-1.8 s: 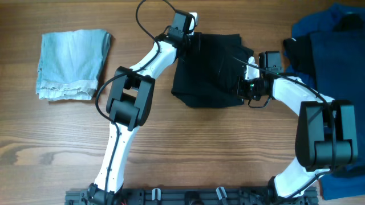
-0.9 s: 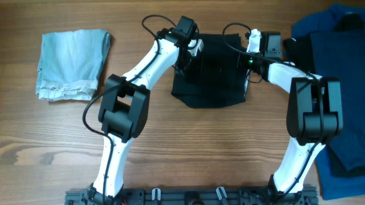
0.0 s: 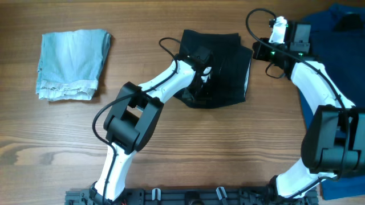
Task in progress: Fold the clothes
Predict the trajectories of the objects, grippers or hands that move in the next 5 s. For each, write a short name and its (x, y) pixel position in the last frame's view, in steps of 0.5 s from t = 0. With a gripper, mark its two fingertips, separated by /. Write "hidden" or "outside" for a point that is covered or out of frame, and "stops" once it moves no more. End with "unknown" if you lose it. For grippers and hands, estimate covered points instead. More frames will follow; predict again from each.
folded black garment: (213, 69) (213, 69) (200, 67) (183, 64) (177, 65) (177, 65) (177, 65) (177, 65) (184, 65) (190, 67) (191, 68)
robot's left gripper: (207, 102)/(207, 102) (218, 77)/(218, 77) (212, 100)/(212, 100) (125, 62)/(127, 62) (176, 45)/(183, 45) (205, 77)/(212, 79) (197, 81)/(204, 83) (201, 82)/(201, 82) (214, 77)/(217, 77) (224, 81)/(230, 82) (178, 82)/(201, 79)
robot's right gripper: (255, 45)/(255, 45) (268, 54)/(287, 62) (267, 54)/(289, 62) (267, 54)/(289, 62) (267, 54)/(289, 62) (267, 54)/(289, 62) (267, 54)/(289, 62) (267, 54)/(289, 62) (266, 55)/(285, 68) (257, 56)/(276, 67) (256, 58)/(276, 69)

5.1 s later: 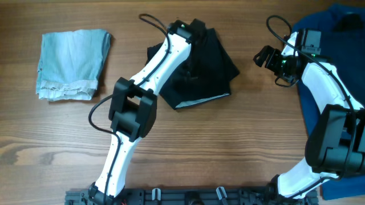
folded black garment: (191, 68) (191, 68) (202, 66) (209, 64) (209, 65) (184, 56) (119, 38) (75, 42) (73, 52) (70, 56) (70, 58)
robot's left gripper: (175, 87)/(200, 83) (169, 96)/(192, 89) (191, 89)/(214, 87) (187, 99)/(209, 87) (198, 96)/(203, 92) (163, 80)/(164, 79) (104, 46)/(106, 45) (56, 57)/(58, 56) (42, 73)/(46, 71) (32, 54)/(37, 50) (90, 74)/(90, 74)
robot's right gripper: (256, 59)/(276, 70) (255, 60)/(276, 71) (256, 62)/(277, 73) (259, 65)/(281, 76) stops

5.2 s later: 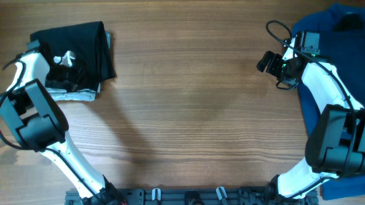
robot's left gripper: (98, 79)/(98, 79) (43, 47)/(43, 47) (39, 75)/(39, 75) (39, 72)/(39, 72) (76, 34)/(97, 18) (80, 35)/(102, 18) stops
robot's right gripper: (259, 65)/(281, 76) (259, 65)/(281, 76) (259, 65)/(281, 76) (259, 65)/(281, 76) (259, 65)/(281, 76) (261, 60)/(284, 70) (296, 64)/(335, 63) (292, 133)/(329, 125) (275, 104)/(309, 97) (269, 99)/(298, 98) (260, 104)/(290, 104)

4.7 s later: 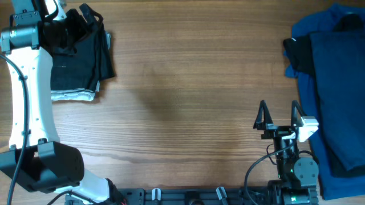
robot's left gripper: (80, 36)/(102, 19) (80, 36)/(102, 19) (80, 36)/(102, 19) (80, 36)/(102, 19) (80, 36)/(102, 19) (90, 26)/(120, 17) (107, 106)/(136, 108) (113, 108)/(140, 114) (112, 104)/(139, 110) (107, 106)/(133, 108) (99, 108)/(129, 110)

